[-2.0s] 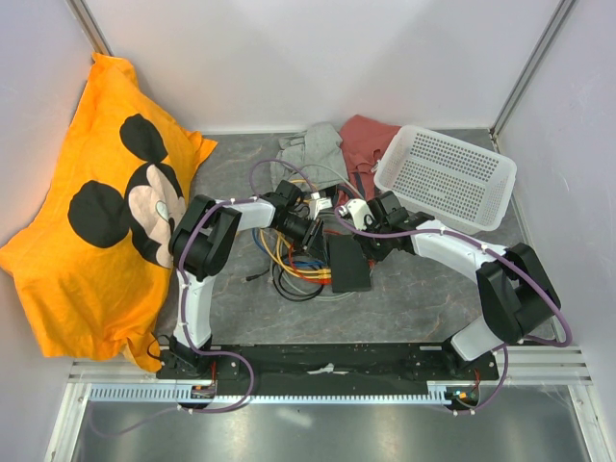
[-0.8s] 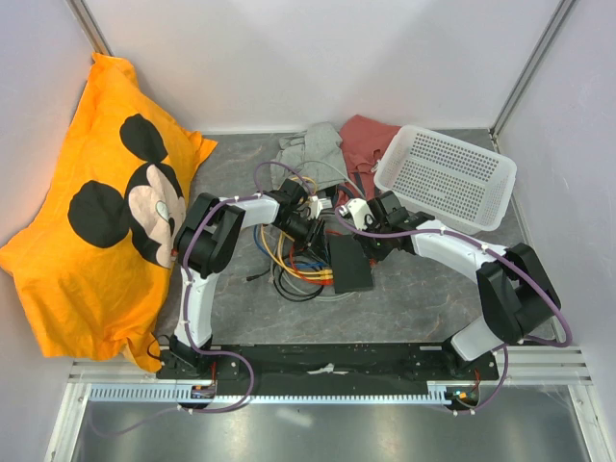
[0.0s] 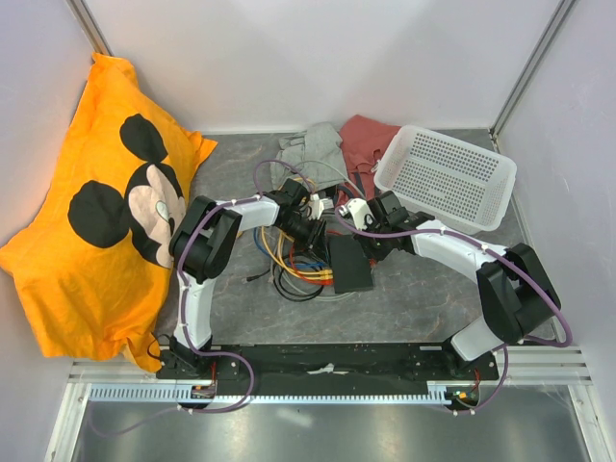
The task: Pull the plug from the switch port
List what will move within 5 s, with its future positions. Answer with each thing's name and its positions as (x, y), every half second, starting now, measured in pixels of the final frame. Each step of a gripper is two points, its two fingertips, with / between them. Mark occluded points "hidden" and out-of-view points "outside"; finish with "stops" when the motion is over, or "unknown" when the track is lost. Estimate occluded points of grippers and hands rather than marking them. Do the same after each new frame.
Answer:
blue ethernet cable: (278, 246) (278, 246) (270, 245) (267, 245) (253, 241) (248, 240) (246, 242) (245, 245) (248, 246) (252, 247) (255, 249)
coiled black cable: (293, 279) (293, 279) (292, 280) (292, 279) (290, 276) (290, 276) (290, 276) (290, 276) (291, 276) (299, 277) (306, 280)
coiled grey cable: (321, 244) (321, 244) (321, 244) (321, 244) (323, 243) (323, 243) (323, 243) (323, 243) (324, 246) (330, 246) (336, 246)
robot's left gripper: (325, 263)/(327, 263) (324, 263)/(327, 263) (316, 261)/(318, 261) (315, 259)/(316, 259) (304, 248)/(305, 248) (307, 236)/(308, 237) (307, 233)/(308, 234) (314, 231)/(320, 237) (318, 264)/(318, 264) (333, 263)/(333, 263) (333, 263)/(336, 266)
robot's right gripper: (366, 257)/(366, 257) (366, 257)/(366, 257) (366, 257)/(366, 257) (366, 257)/(366, 257) (376, 268)/(376, 268) (376, 268)/(376, 268) (376, 268)/(376, 268) (377, 267)/(377, 267) (379, 265)/(379, 265) (385, 262)/(385, 262) (381, 256)/(381, 256)

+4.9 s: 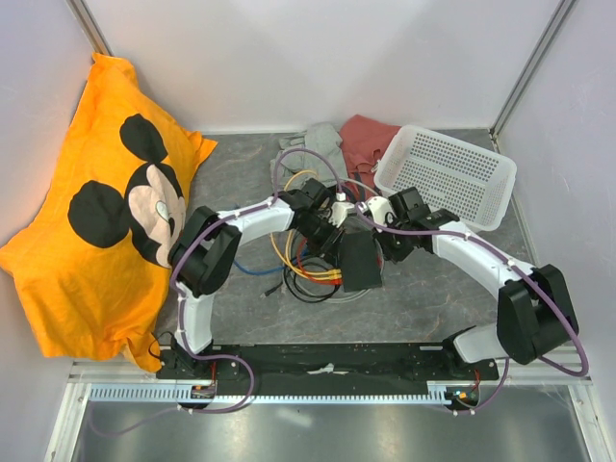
robot's right gripper: (384, 258)/(384, 258) (364, 266)/(364, 266) (369, 270)/(369, 270) (368, 268)/(368, 268) (367, 267)/(367, 267) (367, 267)/(367, 267) stops

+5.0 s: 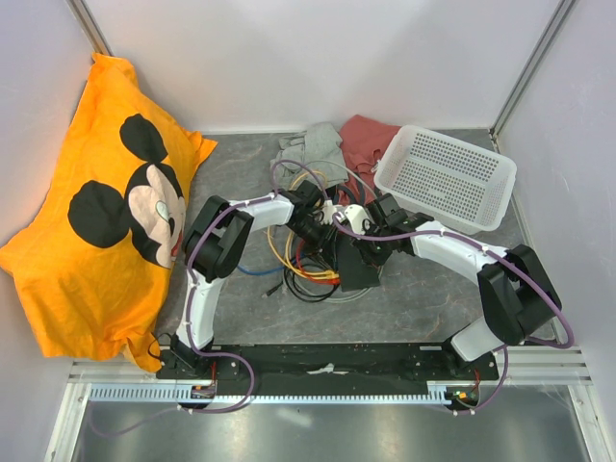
black network switch: (356, 261) (355, 260) (355, 260) (355, 260) (356, 259) (356, 259) (356, 259) (354, 259) (344, 258) (324, 255) (324, 255)
blue ethernet cable: (254, 249) (254, 249) (254, 248) (253, 245) (250, 242) (252, 240) (252, 240) (248, 241) (229, 241) (217, 239) (217, 237)
yellow ethernet cable: (296, 229) (290, 227) (284, 225) (282, 221) (273, 228) (270, 231) (269, 231) (263, 230) (239, 229) stops
yellow ethernet cable: (308, 226) (306, 226) (306, 226) (304, 225) (300, 224) (304, 223) (304, 223) (303, 224) (295, 225) (285, 220) (285, 220)
red ethernet cable: (321, 253) (321, 252) (321, 252) (320, 252) (320, 251) (319, 251) (319, 251) (316, 252) (303, 253) (290, 247) (290, 247)
coiled black cable: (306, 280) (305, 279) (306, 277) (305, 270) (305, 267) (305, 266) (305, 266) (303, 266) (293, 265) (278, 262) (278, 262)
coiled grey cable: (334, 242) (333, 242) (333, 242) (333, 242) (333, 242) (331, 251) (331, 253) (328, 251) (321, 252) (311, 251) (311, 251)
robot's left gripper: (332, 270)/(334, 270) (324, 270)/(325, 270) (317, 261)/(318, 261) (304, 248)/(304, 249) (310, 232)/(315, 241) (266, 225)/(275, 239) (268, 233)/(277, 257) (270, 248)/(273, 262) (236, 251)/(236, 251) (223, 242)/(227, 251) (263, 199)/(268, 208)
robot's right gripper: (364, 263)/(364, 263) (364, 263)/(364, 263) (364, 263)/(364, 263) (364, 262)/(364, 262) (364, 262)/(364, 262) (365, 262)/(365, 262) (366, 262)/(366, 262) (367, 262)/(367, 262) (366, 262)/(366, 262) (379, 277)/(379, 277) (357, 226)/(357, 226)

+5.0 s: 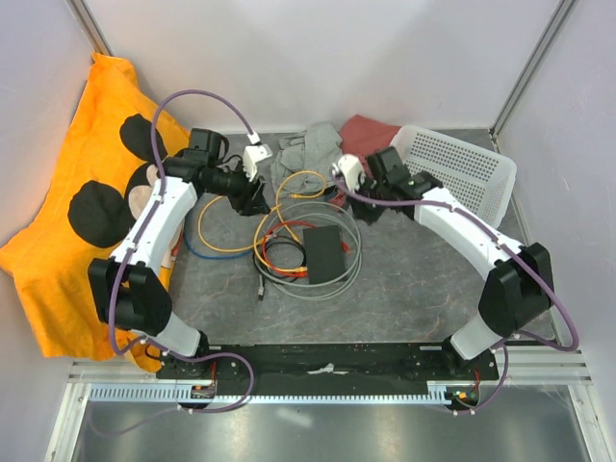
yellow ethernet cable: (285, 220) (285, 220) (285, 220) (285, 221) (286, 222) (286, 223) (284, 223) (280, 224) (272, 220) (265, 216) (268, 219)
robot's left gripper: (266, 201)/(271, 210) (295, 251)/(299, 254) (299, 264)/(303, 266) (304, 269)/(306, 269) (306, 271)/(308, 271) (305, 271)/(306, 271) (302, 271)/(304, 271) (295, 271)/(296, 271) (282, 260)/(282, 260) (271, 239)/(273, 243) (259, 195)/(278, 205)
robot's right gripper: (354, 218)/(354, 218) (344, 250)/(344, 250) (338, 266)/(338, 266) (342, 275)/(342, 275) (342, 275)/(342, 275) (343, 276)/(343, 276) (343, 276)/(343, 276) (349, 283)/(349, 283) (335, 259)/(335, 259) (328, 263)/(328, 263) (332, 266)/(332, 266)

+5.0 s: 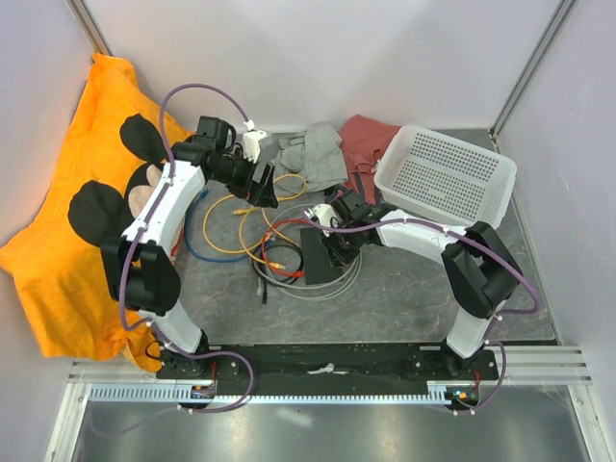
yellow ethernet cable: (269, 219) (269, 219) (260, 210) (239, 191) (241, 194) (254, 205) stops
robot's left gripper: (258, 194)/(277, 205) (255, 216)/(263, 220) (235, 193)/(235, 193) (209, 179)/(216, 185) (231, 154)/(251, 167) (285, 255)/(293, 260) (299, 270)/(306, 274) (301, 272)/(307, 275) (304, 272)/(310, 274) (302, 269)/(307, 271) (298, 260)/(303, 263)
robot's right gripper: (332, 266)/(332, 266) (332, 267)/(332, 267) (334, 268)/(334, 268) (335, 270)/(335, 270) (338, 272)/(338, 272) (338, 272)/(338, 272) (339, 273)/(339, 273) (339, 274)/(339, 274) (339, 274)/(339, 274) (343, 274)/(343, 274) (349, 273)/(349, 273)

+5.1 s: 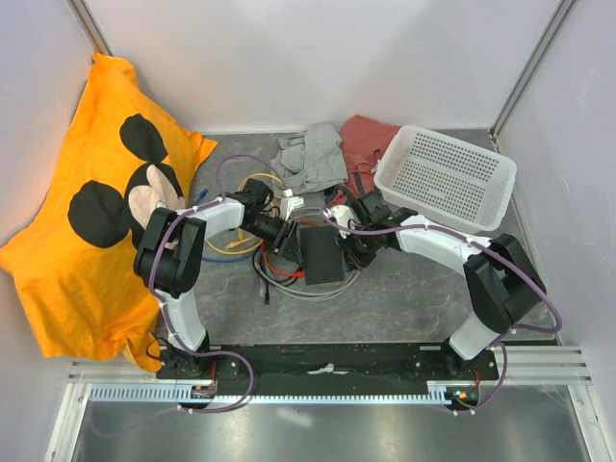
yellow ethernet cable: (253, 203) (254, 203) (256, 203) (257, 203) (258, 203) (258, 203) (258, 203) (258, 203) (257, 203) (254, 211) (251, 217)
red ethernet cable: (288, 245) (288, 246) (288, 248) (289, 249) (290, 249) (290, 249) (290, 249) (288, 249) (285, 249) (278, 202) (273, 166)
robot's left gripper: (298, 261)/(303, 264) (302, 271)/(307, 274) (304, 274)/(307, 275) (304, 274)/(305, 275) (307, 276)/(307, 276) (306, 275)/(306, 275) (304, 275)/(304, 275) (300, 276)/(300, 276) (295, 275)/(295, 275) (297, 233)/(297, 233) (264, 157)/(264, 157)

